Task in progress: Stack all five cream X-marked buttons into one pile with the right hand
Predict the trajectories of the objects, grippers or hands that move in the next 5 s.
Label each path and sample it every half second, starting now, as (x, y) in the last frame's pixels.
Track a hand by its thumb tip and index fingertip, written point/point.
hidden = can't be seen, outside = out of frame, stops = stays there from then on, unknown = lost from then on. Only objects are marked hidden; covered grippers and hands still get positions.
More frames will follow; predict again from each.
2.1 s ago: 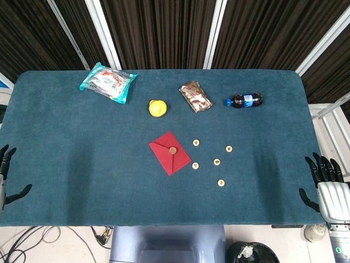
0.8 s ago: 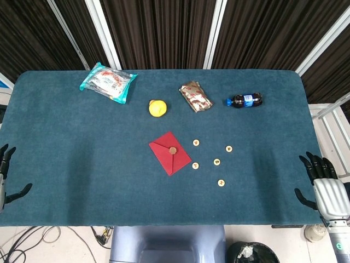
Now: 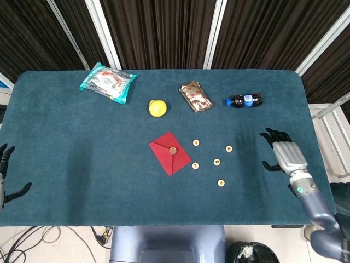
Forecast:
cream X-marked button: (229, 148) (229, 148) (229, 148) (229, 148) (229, 148) (229, 149) (228, 149) (227, 150) (223, 161) (220, 165) (220, 162)
right robot hand: (264, 162)/(261, 134) (250, 155)/(248, 137) (240, 154)/(238, 141) (233, 153)/(232, 143) (231, 153)/(230, 145) (230, 153)/(229, 146) (229, 153)/(229, 146) (228, 153)/(228, 146) (225, 166)/(224, 158) (221, 169)/(220, 161) (222, 166)/(220, 158)

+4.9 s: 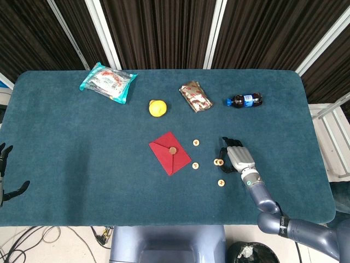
right robot hand: (222, 167)/(220, 158) (220, 165)/(219, 157) (220, 166)/(219, 158) (219, 166)/(218, 158) (219, 166)/(217, 155) (220, 165)/(216, 146) (231, 179)/(225, 154) (232, 192)/(225, 170) (228, 194)/(222, 175) (224, 190)/(220, 176) (223, 188)/(221, 177)

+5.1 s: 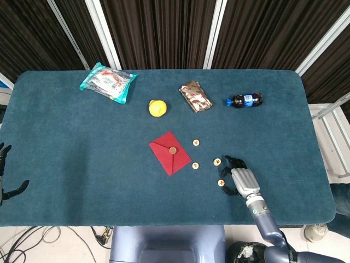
cream X-marked button: (221, 183) (221, 183) (221, 183) (221, 184) (220, 183) (219, 172) (220, 160) (221, 159) (219, 160) stops
right robot hand: (223, 187)/(221, 178) (222, 187)/(220, 179) (221, 188)/(220, 179) (221, 188)/(220, 180) (220, 187)/(219, 179) (219, 176)/(218, 168) (220, 165)/(220, 156) (222, 164)/(221, 155) (219, 165)/(219, 156) stops

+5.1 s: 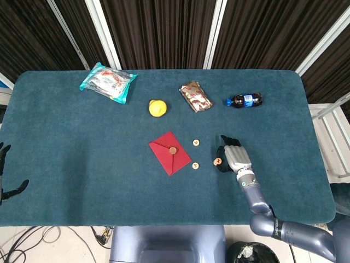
right robot hand: (219, 166)/(218, 157) (219, 165)/(218, 157) (218, 166)/(217, 156) (213, 168)/(211, 156) (205, 173)/(201, 159) (200, 172)/(196, 158) (199, 171)/(196, 158) (198, 170)/(196, 160) stops

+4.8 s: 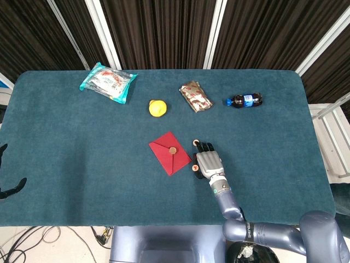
cream X-marked button: (195, 168) (199, 163) (214, 159) (218, 161) (218, 161) (218, 161) (218, 161) (218, 161) (218, 161) hidden hidden
right robot hand: (196, 172)/(194, 164) (200, 168)/(198, 159) (215, 164)/(214, 155) (219, 165)/(217, 156) (219, 165)/(218, 157) (219, 165)/(218, 157) (219, 165)/(218, 156) (219, 165)/(217, 155) (212, 160)/(209, 148) (204, 155)/(201, 142) (200, 152)/(200, 140)

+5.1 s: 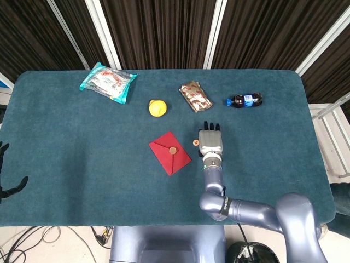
cream X-marked button: (196, 142) (196, 142) (196, 142) (196, 142) (196, 142) (196, 143) (196, 143) (195, 143) (195, 140) (209, 144) (221, 152)
right robot hand: (200, 152)/(200, 140) (199, 150)/(199, 139) (197, 148)/(198, 138) (196, 147)/(198, 139) (195, 147)/(197, 139) (195, 147)/(197, 139) (196, 147)/(197, 140) (195, 147)/(197, 139) (195, 145)/(197, 136) (209, 148)/(210, 140) (222, 157)/(223, 147)

